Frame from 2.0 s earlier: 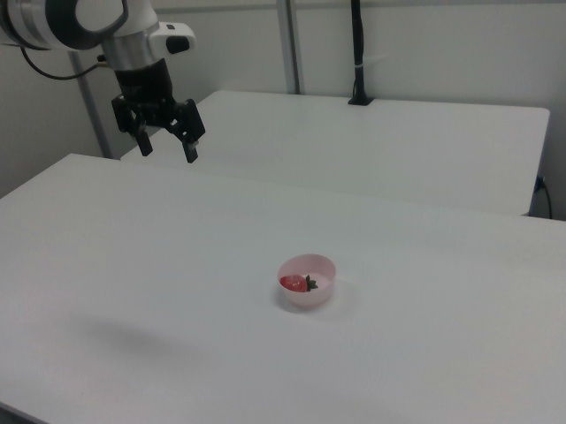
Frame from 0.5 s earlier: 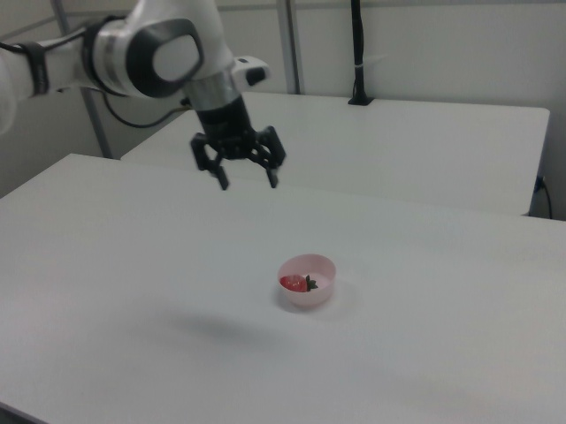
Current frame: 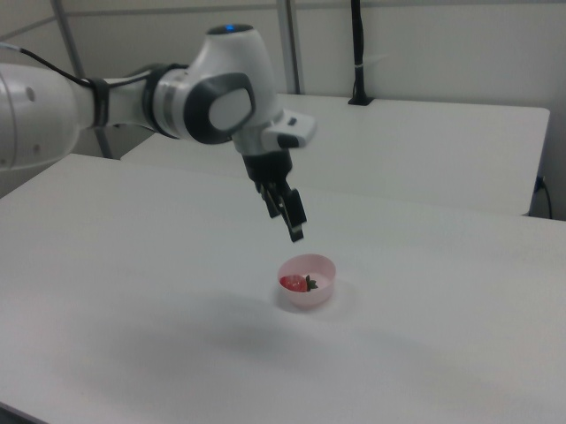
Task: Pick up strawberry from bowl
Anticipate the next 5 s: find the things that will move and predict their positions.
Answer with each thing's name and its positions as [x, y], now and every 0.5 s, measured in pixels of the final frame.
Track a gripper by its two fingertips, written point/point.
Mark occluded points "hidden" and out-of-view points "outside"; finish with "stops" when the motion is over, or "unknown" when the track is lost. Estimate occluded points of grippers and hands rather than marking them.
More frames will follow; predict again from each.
red strawberry: [297, 284] [297, 284] [297, 284] [297, 284] [301, 282] [306, 281] [311, 279] [317, 279] [323, 278] [326, 277] [326, 274]
pink bowl: [307, 280] [307, 280] [307, 280] [307, 280] [310, 278] [314, 276] [318, 274] stops
gripper: [298, 239]/[278, 217] [302, 286]/[297, 259] [304, 287]/[303, 269] [300, 288]/[298, 267] [296, 294]/[294, 270] [302, 292]/[299, 272] [303, 288]/[300, 275] [304, 273]/[301, 261] [294, 259]/[291, 248] [326, 270]/[317, 254] [340, 290]/[331, 274]

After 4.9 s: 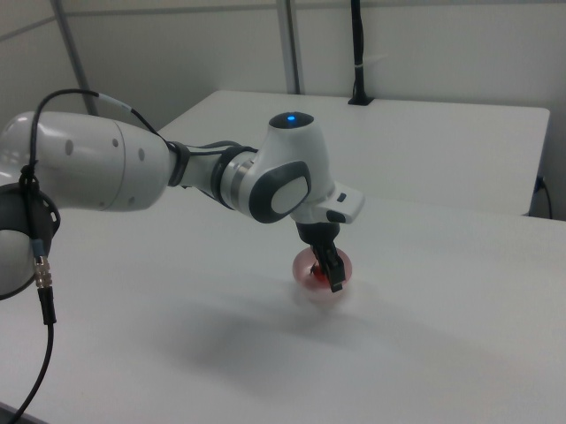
red strawberry: [327, 275] [322, 273] [318, 272] [315, 271] [314, 271] [314, 272] [314, 272] [314, 273] [300, 262] [282, 249] [328, 295]
pink bowl: [322, 274] [317, 272] [312, 271] stops
gripper: [337, 289]/[328, 273] [341, 288]/[333, 272] [336, 281]/[328, 264] [327, 273]/[319, 257] [319, 266]/[312, 251] [318, 272]/[310, 257] [316, 281]/[308, 264] [315, 283]/[309, 271] [313, 268]/[307, 256] [283, 255]/[275, 246] [327, 298]/[309, 291]

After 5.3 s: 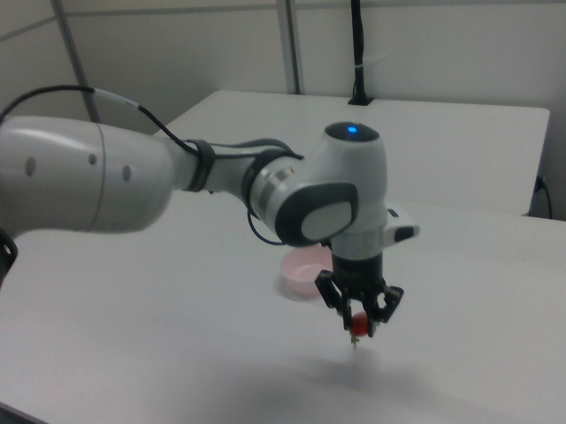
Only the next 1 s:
red strawberry: [359, 325] [364, 341] [368, 356]
gripper: [370, 331]/[349, 325] [382, 360]/[354, 352] [375, 305]/[326, 291]

